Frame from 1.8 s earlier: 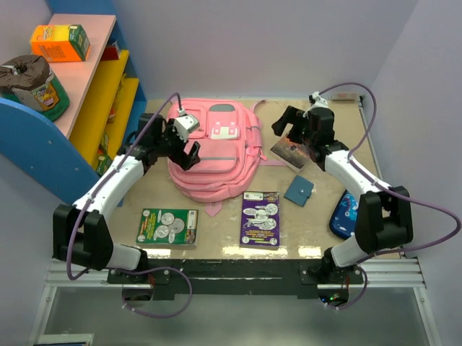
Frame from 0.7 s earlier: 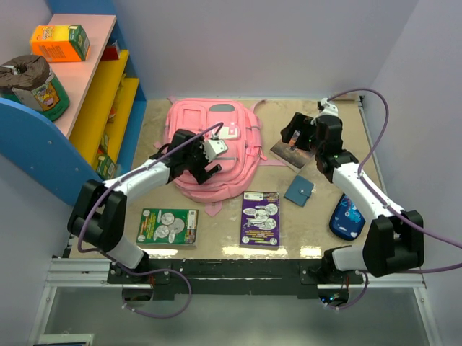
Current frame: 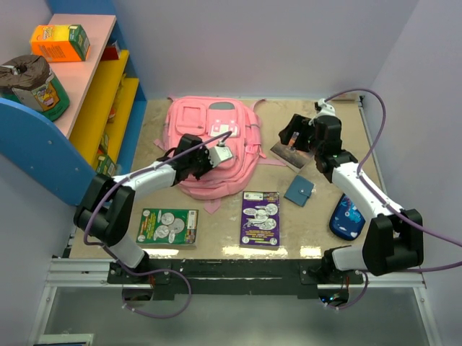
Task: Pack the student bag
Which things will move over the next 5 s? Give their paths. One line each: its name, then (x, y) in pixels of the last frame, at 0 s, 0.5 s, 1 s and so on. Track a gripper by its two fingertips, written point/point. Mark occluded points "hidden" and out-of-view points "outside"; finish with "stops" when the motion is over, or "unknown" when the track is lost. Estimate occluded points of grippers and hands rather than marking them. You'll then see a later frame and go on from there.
pink backpack: (213, 146) (215, 145) (207, 165) (198, 179) (196, 182) (192, 184) (191, 184) (196, 189) (199, 195) (199, 201) (198, 201)
purple book: (260, 218) (260, 218) (260, 218) (260, 218) (260, 218) (260, 218) (260, 218) (260, 218) (260, 223) (261, 229) (261, 229)
robot's left gripper: (207, 166)/(208, 167) (210, 144)/(210, 144) (200, 160)/(200, 160) (192, 187)/(193, 188) (191, 191)/(191, 192) (190, 192)/(190, 193) (189, 193)/(189, 195) (189, 193)/(189, 195) (188, 203)/(188, 204) stops
robot's right gripper: (280, 134)/(300, 138) (273, 137)/(292, 140) (262, 142)/(280, 140) (231, 173)/(242, 162) (224, 181)/(234, 166) (217, 183)/(222, 172) (217, 186)/(217, 186) (232, 183)/(237, 176) (229, 188)/(242, 171) (226, 202)/(235, 185) (222, 207)/(228, 190)

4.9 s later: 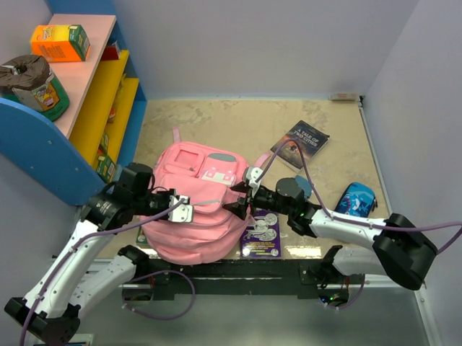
pink backpack: (199, 201) (197, 200) (197, 198) (200, 196) (203, 194) (204, 191) (203, 187) (201, 188) (201, 188) (196, 188) (192, 189)
robot's left gripper: (187, 206)/(187, 207) (187, 205)/(187, 207) (189, 203)/(189, 205) (190, 202)/(190, 204) (189, 203)/(189, 205) (191, 200)/(191, 202) stops
robot's right gripper: (222, 206)/(229, 189) (219, 206)/(221, 200) (223, 203)/(223, 203) (228, 200)/(228, 200) (231, 203)/(231, 203) (225, 217)/(225, 217) (223, 211)/(233, 199) (212, 207)/(223, 197) (214, 203)/(225, 194) (215, 200)/(220, 195) (222, 195)/(224, 194)

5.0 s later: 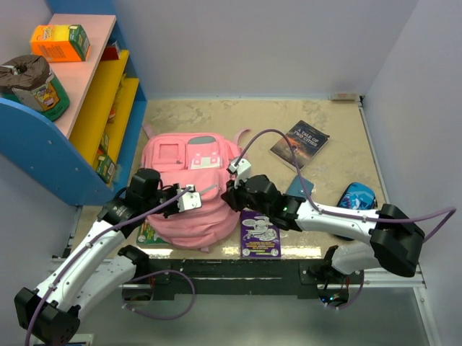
pink backpack: (192, 189) (197, 187) (202, 186) (206, 185) (206, 182) (206, 180) (207, 178) (207, 176) stops
robot's left gripper: (190, 200)/(190, 201) (191, 201)/(192, 202) (194, 198)/(194, 199) (196, 196)/(197, 197) (185, 186)/(190, 198) (163, 181)/(168, 198) (171, 184)/(172, 198) (179, 193)/(179, 193) (186, 202)/(186, 202) (195, 200)/(195, 200) (198, 192)/(201, 202)
robot's right gripper: (222, 195)/(224, 194) (228, 196)/(229, 196) (225, 207)/(226, 207) (212, 207)/(212, 206) (215, 198)/(215, 198) (216, 201)/(216, 201) (219, 199)/(219, 199) (222, 196)/(222, 196) (219, 196)/(219, 196) (206, 206)/(206, 205) (201, 214)/(201, 214)

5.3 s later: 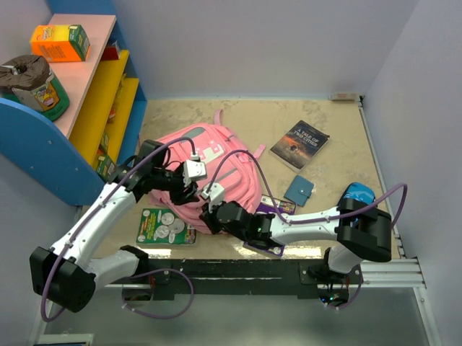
small teal wallet: (299, 190) (299, 190) (299, 190) (298, 190) (294, 188) (288, 183) (280, 177) (263, 178) (246, 179) (233, 177) (224, 173)
robot's left gripper: (198, 187)/(200, 199) (213, 183)/(216, 194) (219, 189)/(222, 201) (217, 193)/(217, 193) (217, 187)/(217, 188) (216, 186)/(217, 187) (213, 177)/(213, 177) (214, 175)/(215, 176) (215, 175)/(215, 175) stops
robot's right gripper: (200, 216)/(201, 215) (211, 192)/(235, 182) (281, 179)/(304, 189) (298, 181)/(320, 194) (295, 182)/(312, 194) (300, 186)/(300, 186) (294, 172)/(294, 172) (265, 173)/(265, 173) (251, 178)/(251, 178) (241, 168)/(241, 168) (232, 164)/(232, 164)

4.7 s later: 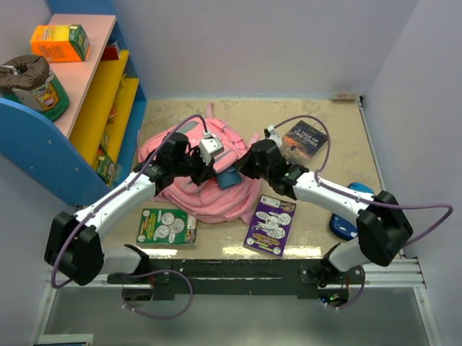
pink backpack: (201, 169) (202, 170) (203, 171) (205, 170) (206, 169) (206, 169) (207, 169) (208, 169) (208, 169) (209, 170) (212, 171)
small teal wallet: (227, 174) (221, 172) (217, 170) (218, 170) (219, 169) hidden hidden hidden hidden hidden hidden
robot's left gripper: (217, 174)/(218, 175) (218, 173)/(219, 174) (218, 171)/(219, 172) (220, 176)/(220, 176) (225, 172)/(226, 173) (226, 171)/(227, 173) (222, 160)/(232, 176) (198, 150)/(210, 166) (192, 153)/(204, 168) (191, 152)/(203, 168) (192, 162)/(199, 178)
robot's right gripper: (235, 164)/(235, 164) (230, 163)/(230, 163) (226, 157)/(235, 163) (232, 169)/(237, 169) (204, 205)/(218, 199) (203, 197)/(216, 193) (204, 200)/(213, 197) (203, 204)/(212, 201) (207, 205)/(217, 202) (208, 205)/(211, 204) (218, 202)/(219, 202)

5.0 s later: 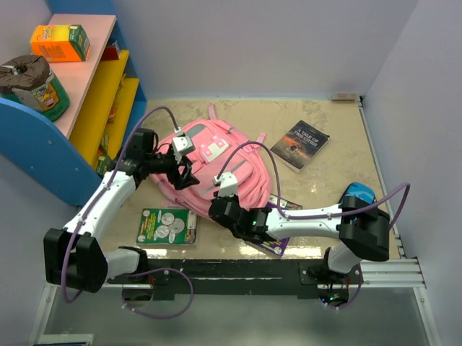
robot's left gripper: (192, 164)/(200, 181) (208, 185)/(210, 205) (209, 190)/(210, 201) (210, 195)/(210, 196) (207, 195)/(207, 196) (206, 198)/(205, 198) (204, 199)/(204, 199) (209, 194)/(209, 195) (210, 187)/(208, 200) (235, 190)/(234, 206) (237, 190)/(237, 193)
robot's right gripper: (217, 203)/(218, 202) (216, 200)/(217, 200) (216, 201)/(216, 200) (218, 197)/(219, 197) (240, 182)/(241, 182) (250, 171)/(251, 171) (249, 162)/(251, 162) (277, 151)/(288, 154) (284, 151)/(297, 155) (275, 174)/(287, 177) (275, 172)/(287, 175)

